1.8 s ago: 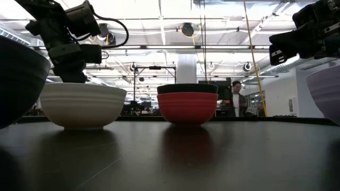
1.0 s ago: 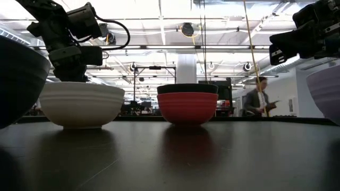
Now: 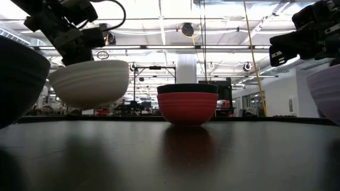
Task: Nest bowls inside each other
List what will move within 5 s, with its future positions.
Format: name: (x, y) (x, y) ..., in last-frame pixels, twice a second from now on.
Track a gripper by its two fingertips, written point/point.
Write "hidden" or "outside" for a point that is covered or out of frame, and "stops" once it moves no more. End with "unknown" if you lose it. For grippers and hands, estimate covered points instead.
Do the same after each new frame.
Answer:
cream bowl: (89, 84) (88, 77) (88, 70) (91, 60) (99, 47) (108, 34) (141, 33) (163, 35) (169, 43) (174, 43) (178, 45)
left gripper: (89, 82)/(91, 82) (86, 76)/(89, 76) (83, 71)/(86, 71) (85, 64)/(88, 64) (95, 55)/(98, 56) (105, 46)/(107, 47) (138, 43)/(140, 44) (161, 44)/(163, 46) (166, 50)/(168, 51) (171, 50)/(173, 51) (175, 51)/(177, 52)
right gripper: (273, 39)/(270, 41) (273, 39)/(270, 41) (273, 39)/(270, 41) (272, 38)/(270, 40) (272, 35)/(270, 37) (272, 32)/(269, 34) (272, 33)/(269, 35) (272, 34)/(269, 37) stops

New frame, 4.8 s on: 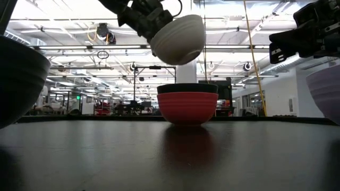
cream bowl: (178, 40) (179, 53) (182, 61) (182, 60) (181, 62) (186, 70) (187, 71) (188, 77) (186, 88) (188, 87) (190, 88)
left gripper: (174, 47)/(176, 48) (176, 56)/(177, 57) (179, 61)/(180, 63) (180, 61)/(182, 62) (180, 63)/(182, 64) (182, 70)/(184, 71) (182, 71)/(184, 72) (183, 74)/(184, 75) (182, 84)/(183, 86) (183, 86)/(184, 87) (184, 87)/(186, 88)

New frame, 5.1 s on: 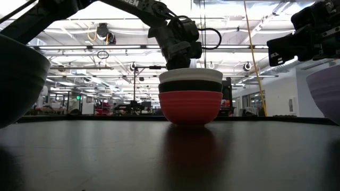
left gripper: (185, 87)/(186, 88) (184, 88)/(186, 89) (184, 88)/(186, 89) (185, 89)/(186, 91) (187, 90)/(186, 92) (188, 87)/(185, 89) (191, 68)/(186, 71) (190, 58)/(188, 62) (191, 46)/(190, 48) (161, 9)/(166, 9) (138, 1)/(142, 2)

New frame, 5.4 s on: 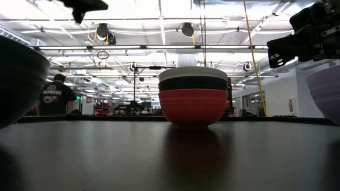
left gripper: (104, 5)/(108, 8) (92, 20)/(96, 22) (83, 33)/(87, 34) (82, 46)/(86, 47) (82, 49)/(86, 51) (83, 53)/(86, 55) (83, 55)/(87, 57) stops
right gripper: (269, 42)/(267, 45) (269, 43)/(267, 45) (269, 44)/(267, 46) (262, 47)/(260, 48) (245, 48)/(243, 50) (228, 49)/(226, 51) (212, 40)/(210, 41) (210, 60)/(213, 63) (202, 82)/(209, 84) (194, 93)/(201, 94) (191, 96)/(197, 97)

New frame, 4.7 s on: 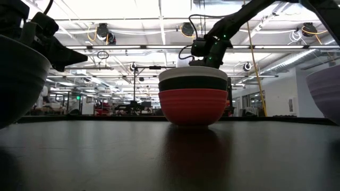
pale pinkish-white bowl: hidden hidden hidden (173, 110) (174, 110) (171, 110) (175, 108) hidden (171, 81) (169, 44) (190, 22)
right gripper: (190, 94)/(197, 95) (192, 98)/(197, 99) (189, 99)/(193, 100) (186, 101)/(189, 102) (183, 100)/(186, 101) (180, 99)/(183, 100) (181, 107)/(182, 108) (185, 102)/(187, 103) (173, 80)/(175, 81) (171, 44)/(173, 45) (191, 24)/(192, 26)

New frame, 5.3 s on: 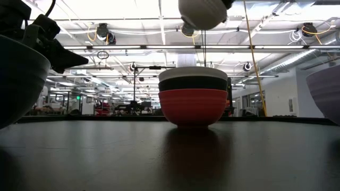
pale pinkish-white bowl: (202, 9) (234, 12) (257, 22) (263, 34) (268, 38) (253, 36) (225, 39) (200, 46) (202, 53) (203, 58) (201, 57)
right gripper: (203, 13)/(204, 14) (233, 16)/(234, 18) (254, 26)/(255, 28) (261, 39)/(261, 40) (267, 44)/(266, 45) (252, 43)/(252, 44) (226, 44)/(226, 45) (201, 47)/(201, 49) (203, 54)/(203, 56) (203, 59)/(204, 61) (201, 59)/(202, 60)

